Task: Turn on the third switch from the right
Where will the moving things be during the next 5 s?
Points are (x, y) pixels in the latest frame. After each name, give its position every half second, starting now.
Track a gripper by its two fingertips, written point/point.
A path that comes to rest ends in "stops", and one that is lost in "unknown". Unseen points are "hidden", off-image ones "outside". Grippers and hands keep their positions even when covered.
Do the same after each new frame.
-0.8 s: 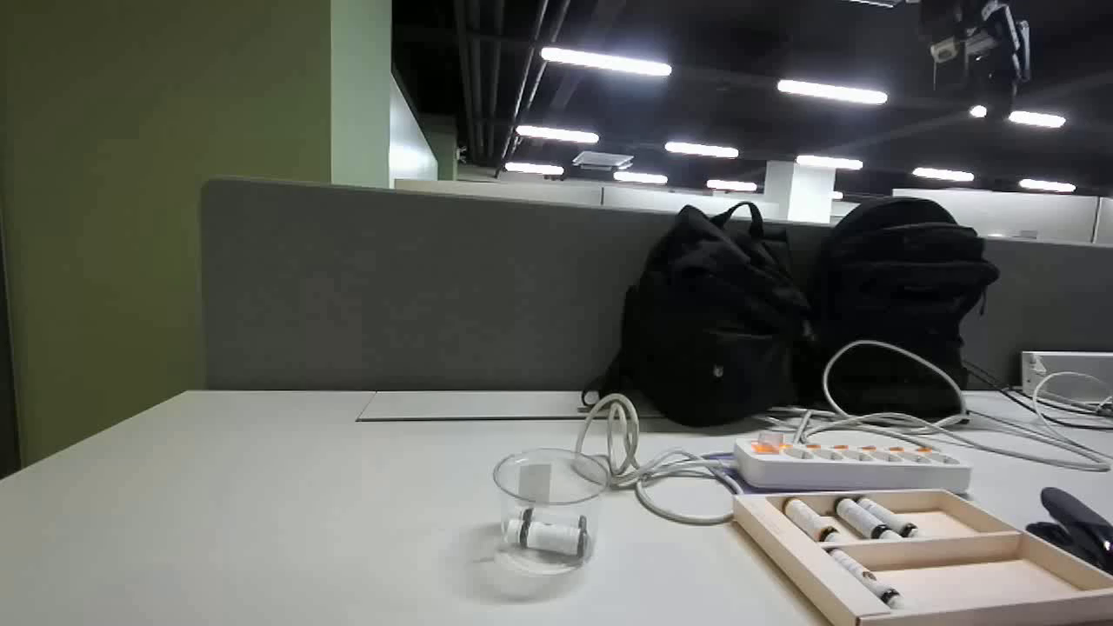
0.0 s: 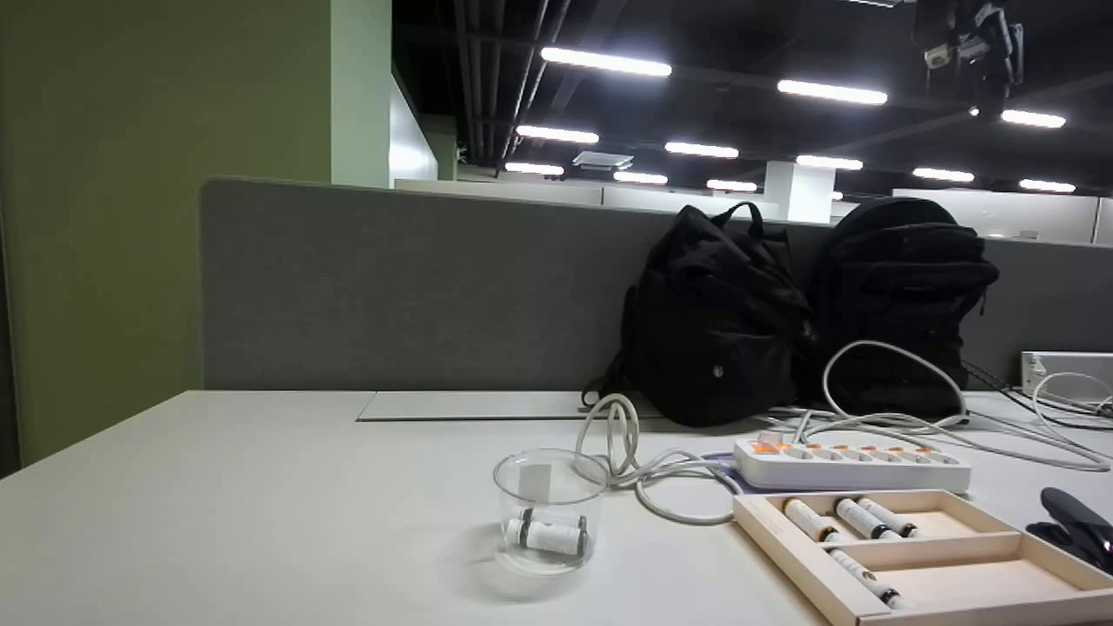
gripper: (985, 122)/(943, 95) (905, 193)/(876, 190) (842, 262)/(833, 262) (824, 298)/(823, 298) (821, 300)/(821, 300) (814, 342)/(814, 342) (828, 388)/(827, 388) (854, 420)/(854, 420) (880, 440)/(879, 440) (873, 439)/(873, 439) (864, 438)/(863, 438)

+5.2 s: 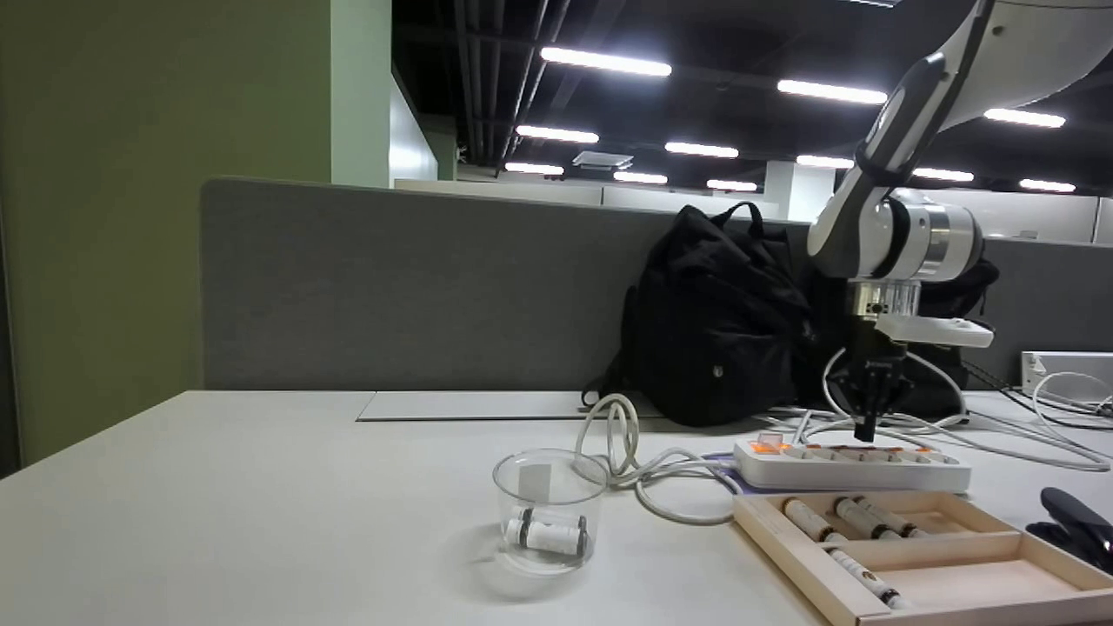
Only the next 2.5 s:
gripper: (865, 438)/(864, 438) (867, 441)/(867, 441) (868, 444)/(868, 444) (874, 446)/(874, 446) (873, 444)/(872, 443) (849, 365)/(841, 362)

